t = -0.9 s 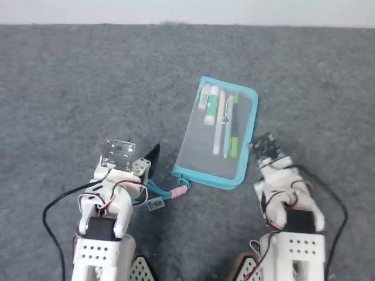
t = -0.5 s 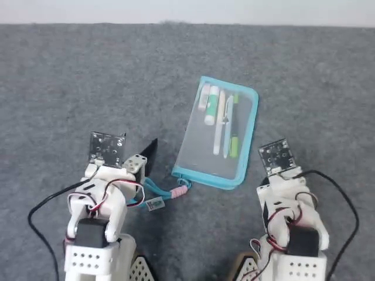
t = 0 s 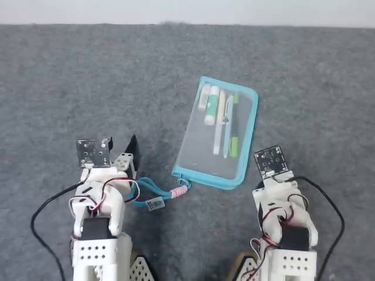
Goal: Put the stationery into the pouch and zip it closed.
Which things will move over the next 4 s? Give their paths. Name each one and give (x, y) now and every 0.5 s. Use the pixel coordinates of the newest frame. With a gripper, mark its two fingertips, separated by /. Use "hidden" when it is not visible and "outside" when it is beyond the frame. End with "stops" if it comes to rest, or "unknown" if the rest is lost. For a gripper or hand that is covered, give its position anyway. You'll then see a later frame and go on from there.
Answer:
left gripper: (111, 137)/(135, 134) (105, 163)/(111, 164) (112, 181)/(116, 182) stops

